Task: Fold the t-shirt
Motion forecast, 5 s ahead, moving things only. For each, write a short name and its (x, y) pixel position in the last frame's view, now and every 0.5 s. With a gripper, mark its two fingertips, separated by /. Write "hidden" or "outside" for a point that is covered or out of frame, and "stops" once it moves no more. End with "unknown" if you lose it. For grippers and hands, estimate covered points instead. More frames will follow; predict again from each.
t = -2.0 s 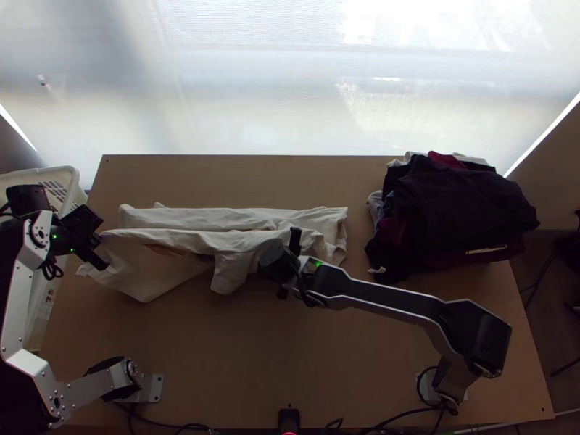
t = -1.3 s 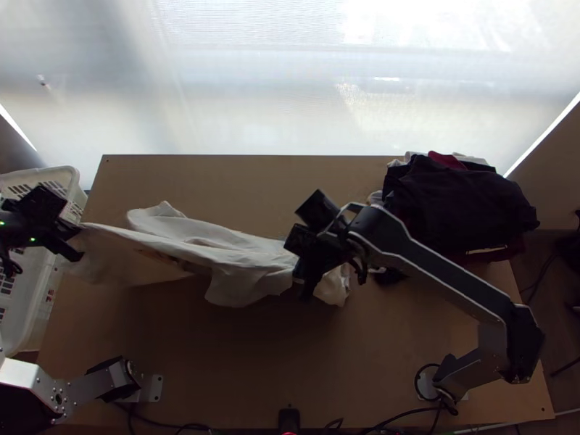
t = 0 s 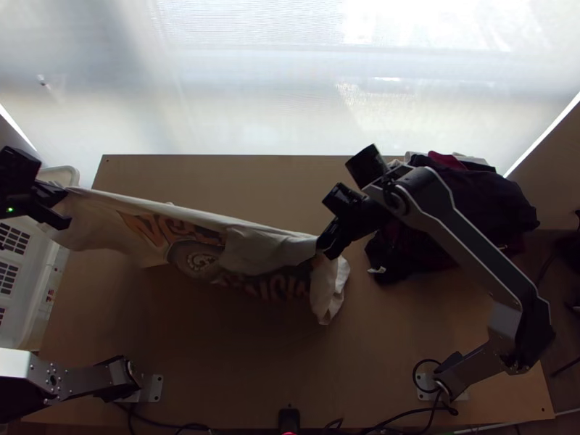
white printed t-shirt: (208, 250) (217, 262) (213, 255) (209, 248) (205, 241) (203, 244) (206, 259) (213, 263) (226, 253) (240, 232) (245, 221)
robot's left gripper: (63, 195)/(63, 195) (86, 222)/(86, 222) (87, 226)/(87, 226) (80, 221)/(80, 221) (42, 185)/(42, 185) (27, 191)/(27, 191) outside outside (36, 164)/(36, 164) (120, 147)/(120, 147) (141, 141)/(141, 141)
robot's right gripper: (316, 247)/(316, 247) (310, 282)/(313, 278) (304, 283)/(306, 279) (300, 268)/(300, 268) (327, 230)/(328, 229) (382, 210)/(382, 209) (425, 219)/(425, 219) (472, 212)/(472, 211) (402, 215)/(403, 215) (363, 168)/(363, 168) (354, 158)/(354, 158)

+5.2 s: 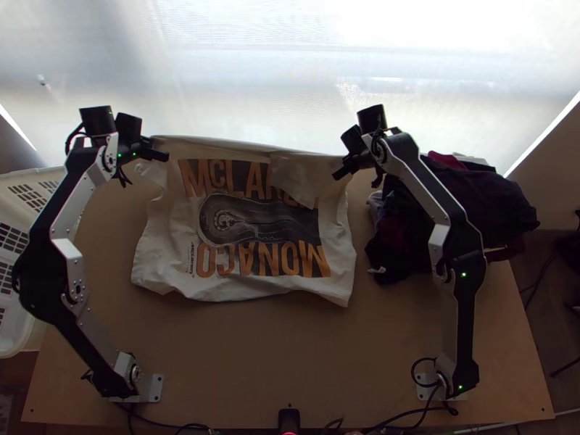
white printed t-shirt: (245, 221) (245, 228) (245, 235) (245, 242) stops
robot's left gripper: (145, 141)/(145, 141) (145, 154)/(145, 154) (148, 170)/(148, 170) (164, 198)/(164, 198) (168, 228)/(168, 228) (159, 216)/(176, 234) (146, 216)/(165, 243) (160, 260)/(167, 293) (163, 280)/(166, 313) (162, 268)/(167, 294) (160, 278)/(160, 278)
robot's right gripper: (352, 160)/(352, 160) (360, 154)/(360, 154) (355, 170)/(356, 170) (339, 200)/(340, 200) (338, 225)/(339, 225) (330, 244)/(349, 227) (329, 252)/(352, 229) (330, 303)/(344, 271) (332, 317)/(342, 284) (329, 303)/(340, 274) (331, 286)/(332, 283)

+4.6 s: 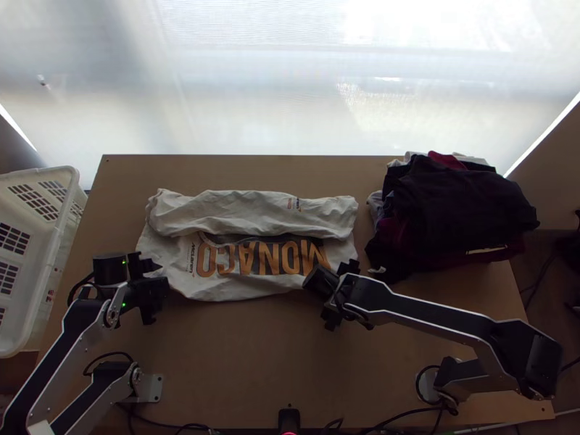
white printed t-shirt: (246, 246) (246, 243) (244, 258) (242, 264) (240, 257) stops
robot's left gripper: (162, 268)/(166, 291) (157, 277)/(157, 277) (141, 290)/(141, 290) (139, 285)/(139, 285) (150, 254)/(150, 254) (149, 228)/(154, 240) (115, 198)/(132, 224) (80, 193)/(100, 219) (119, 217)/(140, 247) (158, 263)/(168, 294) (159, 258)/(167, 287)
robot's right gripper: (329, 302)/(340, 274) (331, 286)/(332, 285) (336, 311)/(336, 311) (338, 286)/(338, 286) (338, 258)/(338, 257) (341, 255)/(346, 247) (343, 253)/(359, 232) (346, 246)/(365, 224) (335, 245)/(357, 217) (333, 254)/(354, 225) (324, 266)/(342, 235)

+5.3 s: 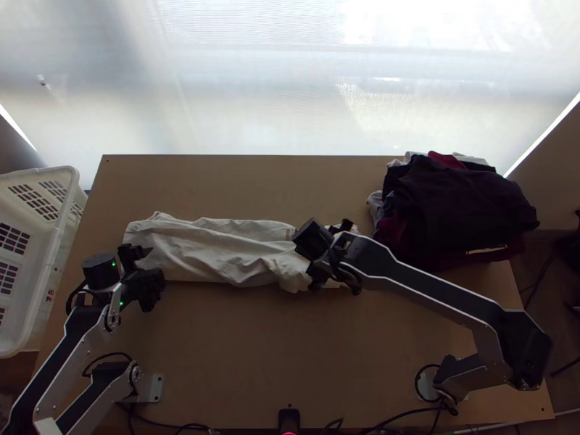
white printed t-shirt: (240, 253) (240, 253) (240, 253) (240, 253) (240, 253) (241, 253) (243, 251) (256, 253) (266, 254) (282, 254) (298, 252)
robot's left gripper: (153, 247)/(162, 275) (153, 246)/(162, 272) (154, 252)/(162, 282) (159, 256)/(164, 285) (160, 251)/(168, 278) (162, 256)/(169, 277) (160, 255)/(160, 255) (186, 250)/(186, 250) (201, 241)/(201, 242) (242, 226)/(242, 226) (299, 240)/(299, 240)
robot's right gripper: (314, 257)/(324, 239) (291, 258)/(291, 258) (292, 259)/(292, 259) (294, 256)/(294, 256) (293, 254)/(293, 254) (295, 253)/(295, 253) (293, 255)/(293, 255) (287, 256)/(287, 256) (314, 232)/(314, 232) (354, 220)/(354, 220) (378, 219)/(378, 219)

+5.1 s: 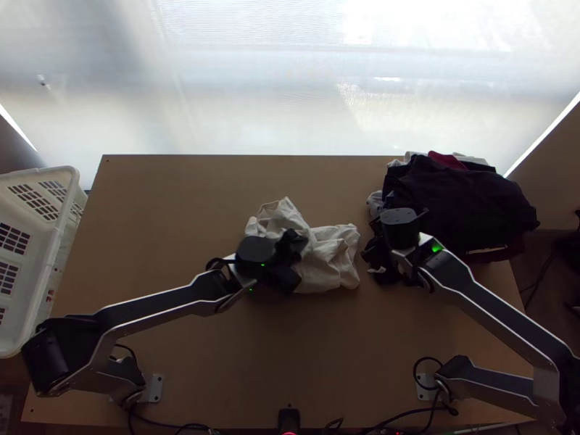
white printed t-shirt: (302, 252) (309, 256) (315, 259) (317, 262) stops
robot's left gripper: (309, 243)/(309, 244) (352, 267)/(349, 269) (371, 276)/(348, 287) (364, 271)/(338, 284) (341, 237)/(323, 266) (273, 206)/(275, 209) (268, 235)/(268, 235) (277, 236)/(277, 236) (284, 249)/(284, 249) (282, 257)/(282, 257) (278, 262)/(278, 262)
robot's right gripper: (384, 217)/(384, 217) (439, 215)/(439, 215) (462, 230)/(462, 230) (460, 234)/(460, 234) (452, 232)/(452, 232) (397, 224)/(397, 224) (325, 231)/(325, 231) (300, 241)/(300, 241) (296, 243)/(296, 243) (299, 249)/(299, 249) (341, 250)/(341, 250)

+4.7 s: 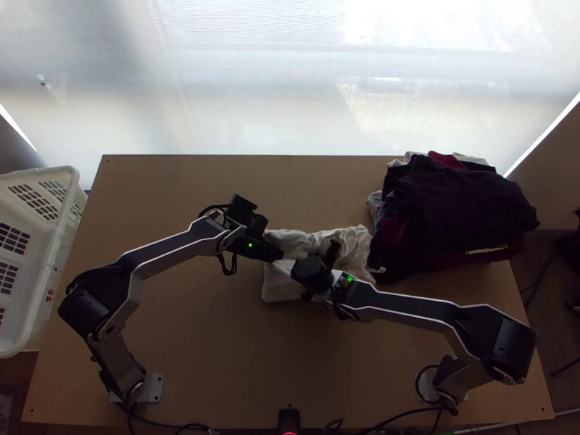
white printed t-shirt: (317, 264) (321, 264) (325, 262) (326, 262) (326, 262) (326, 262) (326, 262) (326, 262) (326, 262) (328, 257) (338, 254)
robot's left gripper: (279, 260)/(279, 260) (278, 262)/(278, 262) (278, 259)/(278, 259) (275, 248)/(275, 248) (241, 229)/(250, 231) (194, 212)/(219, 217) (150, 211)/(178, 215) (127, 214)/(157, 217) (120, 211)/(151, 213) (115, 212)/(145, 213) (111, 214)/(138, 215)
robot's right gripper: (309, 253)/(309, 253) (364, 247)/(364, 247) (400, 241)/(400, 241) (401, 232)/(401, 232) (353, 250)/(359, 240) (316, 290)/(331, 257) (300, 318)/(308, 285) (285, 305)/(290, 277) (279, 293)/(282, 269) (285, 273)/(286, 258) (296, 248)/(297, 247)

